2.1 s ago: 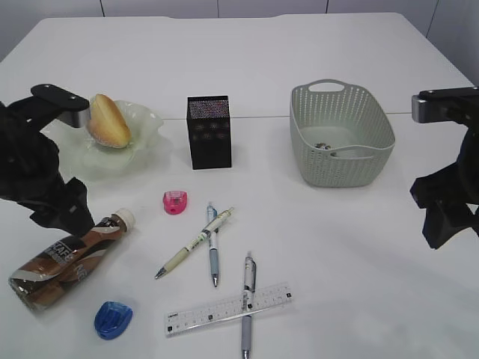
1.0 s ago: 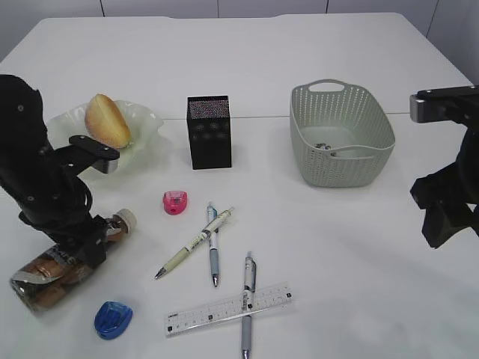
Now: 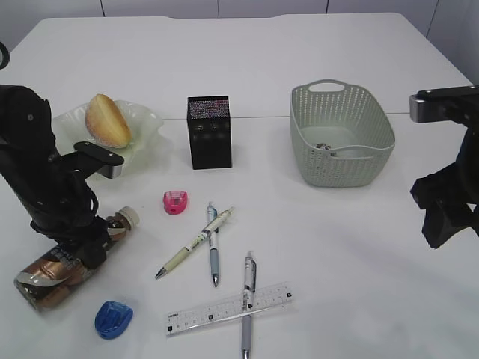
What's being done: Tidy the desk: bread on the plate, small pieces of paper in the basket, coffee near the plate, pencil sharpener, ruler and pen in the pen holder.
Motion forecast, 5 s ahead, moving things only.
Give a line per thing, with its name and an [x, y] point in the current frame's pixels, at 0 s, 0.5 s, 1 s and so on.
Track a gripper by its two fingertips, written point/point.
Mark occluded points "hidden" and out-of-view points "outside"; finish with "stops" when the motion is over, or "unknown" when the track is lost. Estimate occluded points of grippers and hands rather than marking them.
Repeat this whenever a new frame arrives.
brown coffee bottle: [73, 260] [72, 250] [49, 214] [50, 151] [68, 139] [73, 152] [94, 160] [112, 167] [126, 172] [123, 174] [117, 181]
robot's left gripper: [77, 252]/[96, 264] [83, 248]/[104, 258] [48, 210]/[74, 220] [24, 138]/[54, 142] [55, 134]/[82, 139] [61, 146]/[88, 151] [85, 157]/[109, 161] [107, 181]/[129, 187] [118, 174]/[139, 179] [114, 170]/[139, 176] [113, 170]/[141, 177]

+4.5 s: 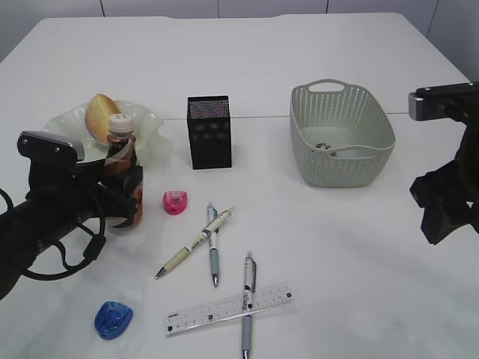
brown coffee bottle: [123, 174] [117, 181] [112, 188] stops
robot's left gripper: [114, 170]/[139, 176] [113, 170]/[140, 177] [111, 171]/[143, 180] [105, 150]/[139, 159] [72, 97]/[111, 107] outside/[31, 89] outside/[14, 113] outside outside outside outside
robot's right gripper: [434, 236]/[473, 227] [436, 238]/[475, 229] [441, 239]/outside [443, 239]/outside [443, 239]/outside [443, 239]/outside [443, 239]/outside [441, 237]/outside [421, 238]/[460, 233] [350, 193]/[388, 200] [236, 115]/[275, 119]

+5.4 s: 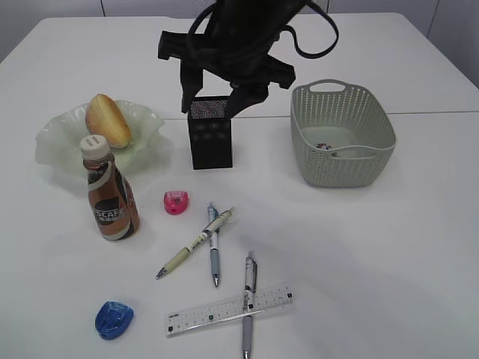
robot's right gripper: [189, 105]/[225, 112] [162, 134]/[196, 138] [152, 149]/[184, 153] [154, 166]/[185, 167] [157, 186]/[187, 185] [162, 195]/[191, 194] [164, 192]/[193, 191] [165, 191]/[194, 190] [166, 193]/[195, 191] [166, 198]/[194, 197] [166, 198]/[194, 196]

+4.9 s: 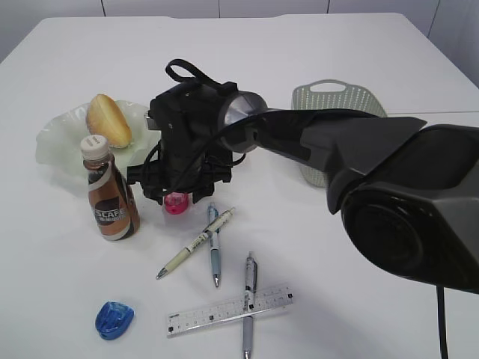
pink pencil sharpener: [175, 202] [177, 202] [179, 195] [181, 181] [189, 124] [189, 84] [190, 75] [196, 82] [200, 85] hidden hidden
robot's right gripper: [166, 198]/[194, 196] [169, 200]/[192, 199] [171, 201]/[191, 199] [175, 184]/[195, 183] [182, 123]/[204, 120] [181, 81]/[203, 79] [181, 70]/[203, 67] [187, 85]/[208, 83] [194, 77]/[215, 75] [193, 82]/[216, 80] [194, 84]/[218, 82]

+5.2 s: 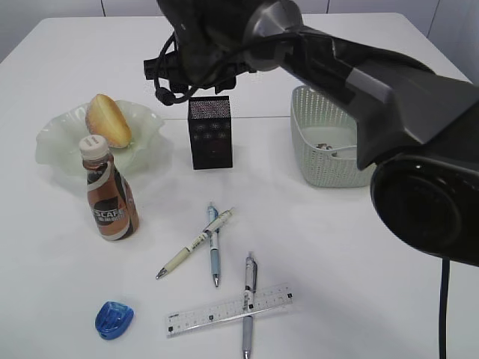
robot's left gripper: outside outside outside outside outside outside outside outside [43, 267]/[86, 273] [72, 301]/[110, 311] [92, 294]/[128, 307]
robot's right gripper: [192, 90]/[217, 88] [149, 94]/[177, 94] [109, 119]/[141, 113] [119, 192]/[151, 175] [207, 261]/[234, 237] [345, 206]/[372, 195] [454, 152]/outside [465, 147]/outside stops

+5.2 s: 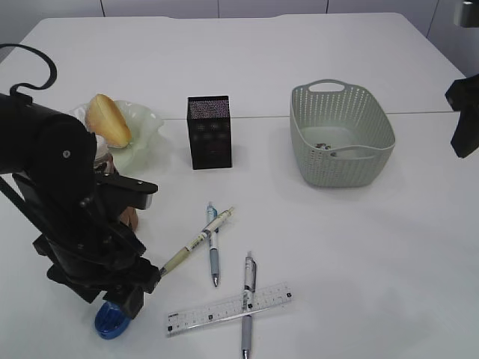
blue pencil sharpener: [114, 319] [115, 323] [115, 323] [115, 323] [115, 323] [115, 325] [115, 325] [139, 248] [164, 170] [184, 99] [184, 67]
robot's left gripper: [95, 301]/[130, 313] [101, 316]/[136, 326] [101, 318]/[138, 330] [103, 319]/[134, 329] [104, 319]/[133, 329] [105, 321]/[130, 329] [106, 321]/[129, 329] [108, 295]/[131, 302] [140, 203]/[163, 207] [171, 84]/[193, 86] [169, 54]/[189, 54]

